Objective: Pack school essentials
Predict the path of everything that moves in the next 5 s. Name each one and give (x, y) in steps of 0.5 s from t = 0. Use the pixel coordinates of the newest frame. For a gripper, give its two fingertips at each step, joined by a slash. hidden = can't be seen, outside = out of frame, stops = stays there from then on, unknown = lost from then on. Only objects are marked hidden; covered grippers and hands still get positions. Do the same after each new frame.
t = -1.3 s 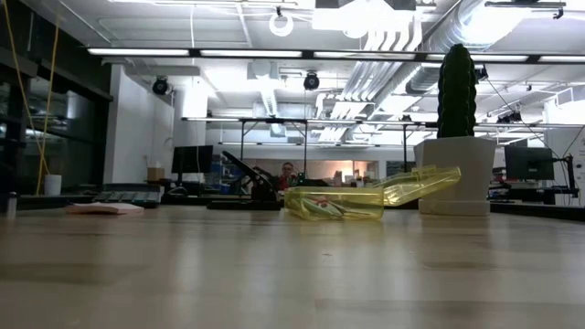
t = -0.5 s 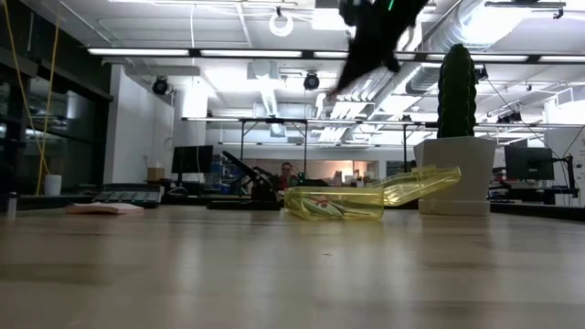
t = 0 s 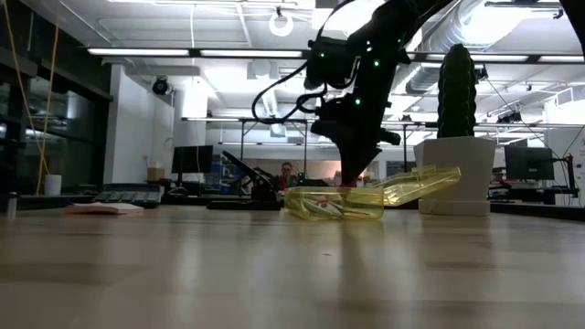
small reddish eraser: (346, 190) (345, 196) (344, 203) (344, 209) stops
robot's right gripper: (347, 182)/(348, 182) (348, 181)/(350, 181) (346, 181)/(351, 181) (350, 123)/(361, 126) (334, 1)/(339, 23) outside outside outside outside outside outside

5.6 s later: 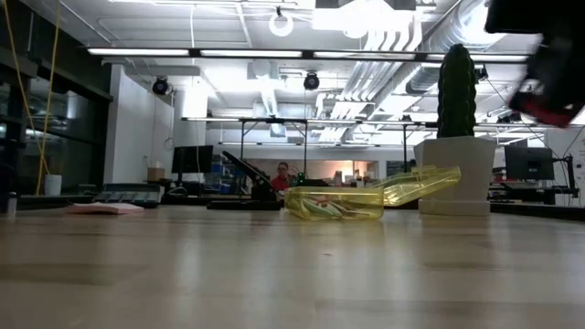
small red eraser: (546, 113) (340, 44) hidden hidden hidden (346, 208) (350, 211) stops
robot's right gripper: (541, 118)/(540, 119) (338, 47)/(338, 48) outside outside (327, 177)/(327, 177) (340, 203)/(341, 203) (339, 199)/(344, 201) (329, 79)/(335, 93) outside stops

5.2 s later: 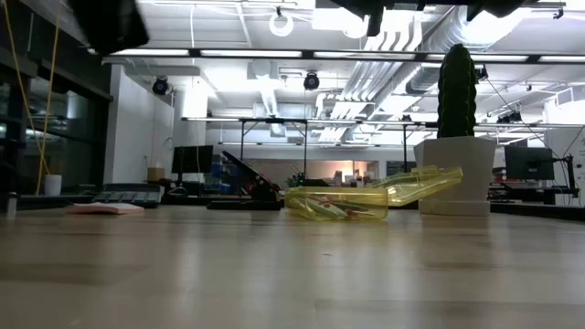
robot's left gripper: (122, 32)/outside outside outside outside outside outside outside outside (206, 28)/(202, 19) outside outside
robot's right gripper: outside outside/(320, 6) outside/(320, 18) (319, 4)/(321, 22) (319, 8)/(321, 27) (319, 9)/(321, 27) (320, 10)/(321, 28) (320, 14)/(321, 30) (321, 15)/(322, 32) outside/(320, 4) outside

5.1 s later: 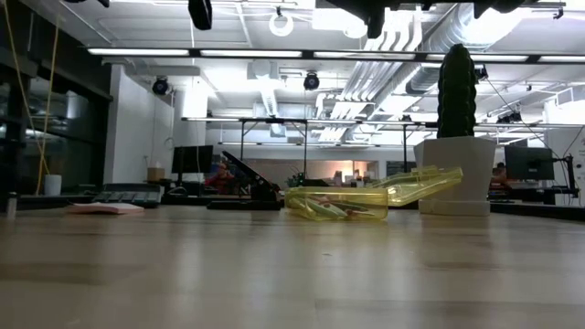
small green eraser: hidden hidden (287, 6) (291, 5) (291, 8) (314, 13) (317, 40) (321, 67) (324, 109) (327, 174) (334, 198)
robot's left gripper: outside outside (285, 3)/outside (286, 6)/outside (287, 10)/outside (244, 7)/outside outside outside outside stops
robot's right gripper: outside outside (274, 7)/(289, 13) (280, 5)/(293, 10) (287, 9)/(288, 9) (325, 18)/(325, 18) (349, 4)/(349, 4) outside (336, 139)/(336, 139) (336, 184)/(337, 185) (333, 181)/(339, 188)

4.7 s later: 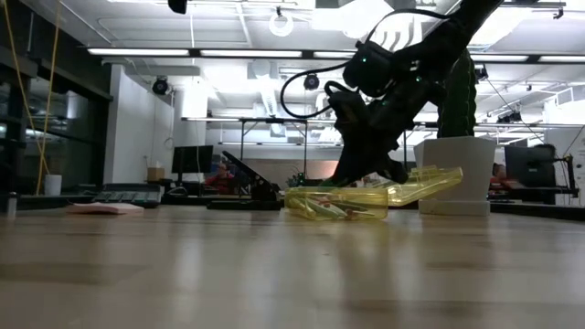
small green eraser: (327, 186) (337, 204) (340, 209) stops
robot's right gripper: (335, 184)/(336, 185) (327, 170)/(338, 182) (318, 69)/(322, 85) outside outside outside (452, 56)/(460, 89) outside outside outside outside

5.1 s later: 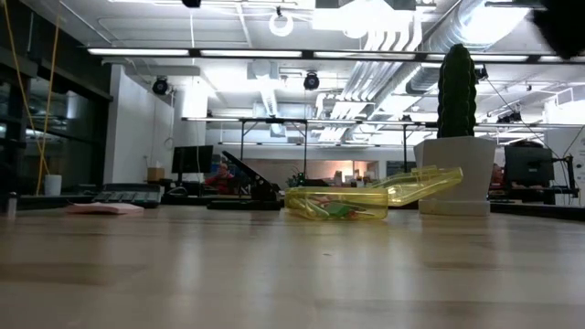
robot's left gripper: outside outside outside outside outside outside outside outside outside outside (99, 156)/(116, 153)
robot's right gripper: outside (312, 3)/(312, 4) outside outside (356, 165)/(357, 165) (359, 188)/(362, 189) (350, 176)/(364, 181) outside/(331, 8) outside outside outside

